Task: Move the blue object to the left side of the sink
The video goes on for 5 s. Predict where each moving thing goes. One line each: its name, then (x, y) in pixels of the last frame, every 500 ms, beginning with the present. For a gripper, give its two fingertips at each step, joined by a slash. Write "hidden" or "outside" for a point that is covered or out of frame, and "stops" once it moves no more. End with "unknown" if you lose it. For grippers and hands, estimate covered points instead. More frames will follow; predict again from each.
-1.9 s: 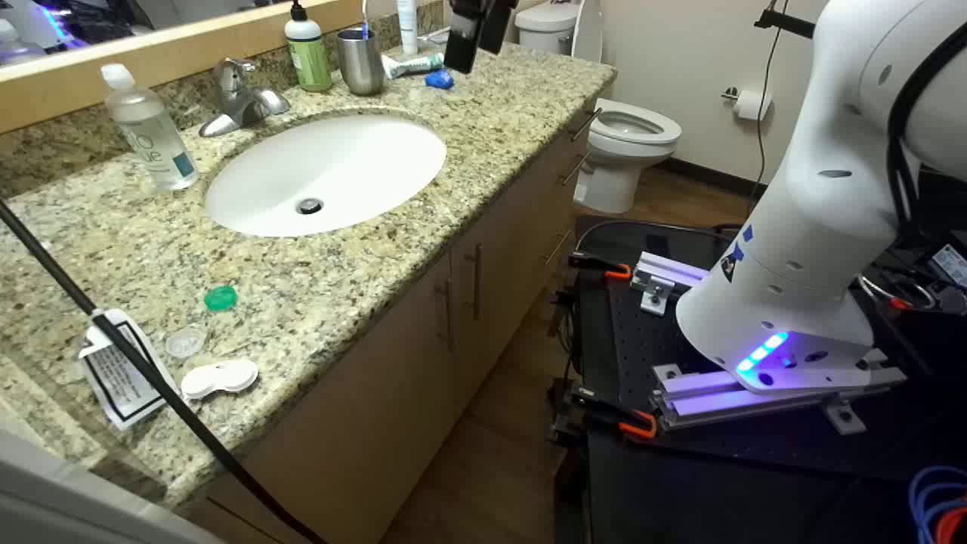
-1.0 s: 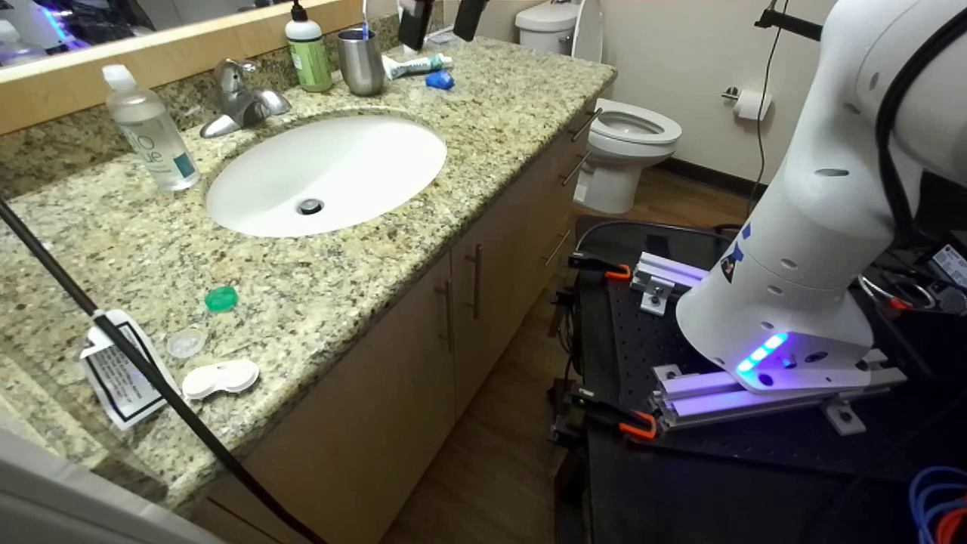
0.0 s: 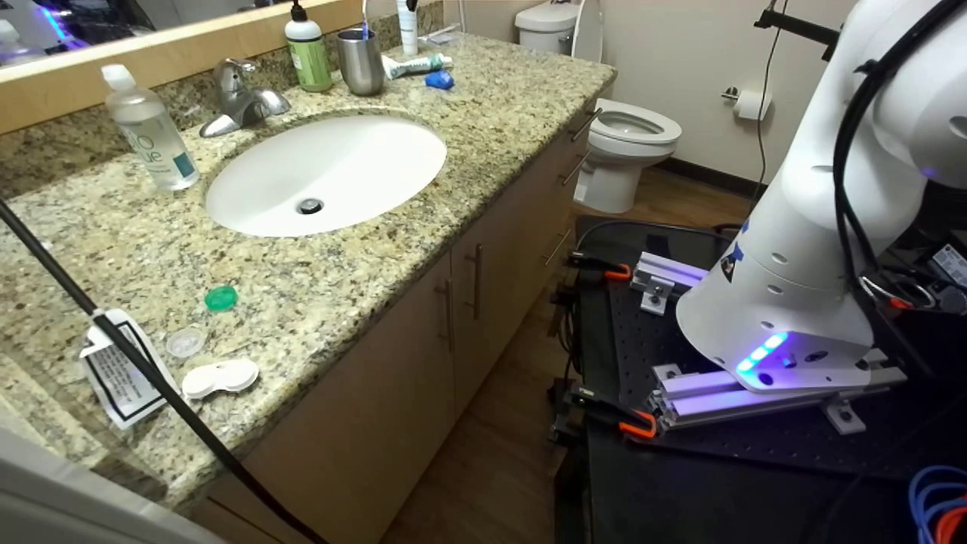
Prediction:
gripper: (406, 4)/outside outside (447, 10)/(400, 4) (450, 36)/(410, 41) (454, 47)/(418, 57) (460, 44)/(429, 59) (452, 65)/(418, 73) (454, 67)/(420, 76) (456, 70)/(422, 78) (457, 80)/(430, 86) (454, 83)/(437, 86)

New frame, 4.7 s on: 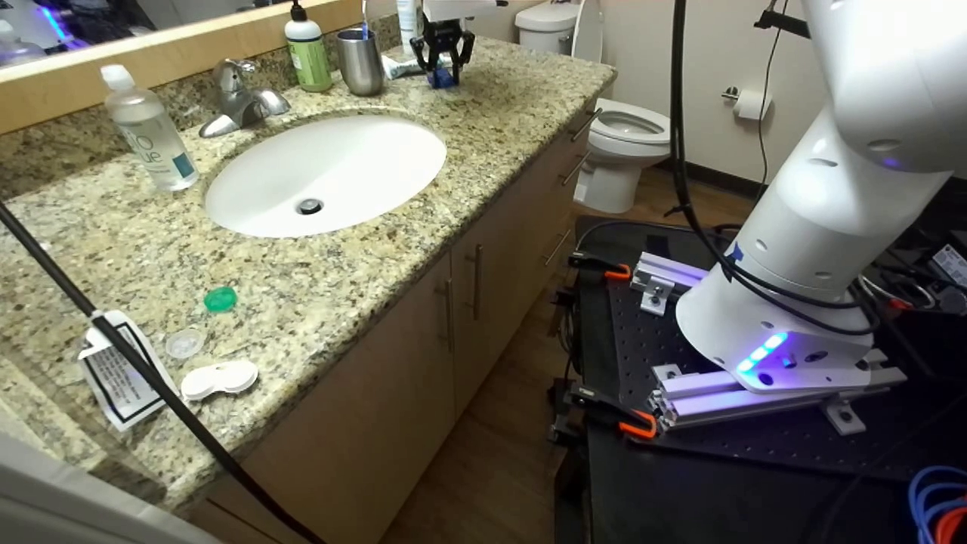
small blue container: (441, 79) (433, 62) (425, 45) (419, 33) (411, 60) (381, 127) (326, 151) (229, 158) (149, 176) (149, 205) (149, 231)
gripper: (455, 83)/(437, 86) (449, 83)/(432, 85) (438, 57)/(421, 60) (440, 33)/(426, 35) (438, 59)/(427, 64) (398, 129)/(394, 142) (377, 142)/(376, 160) (229, 154)/(215, 174) (199, 170)/(182, 190) (187, 221)/(168, 244) (177, 229)/(157, 253)

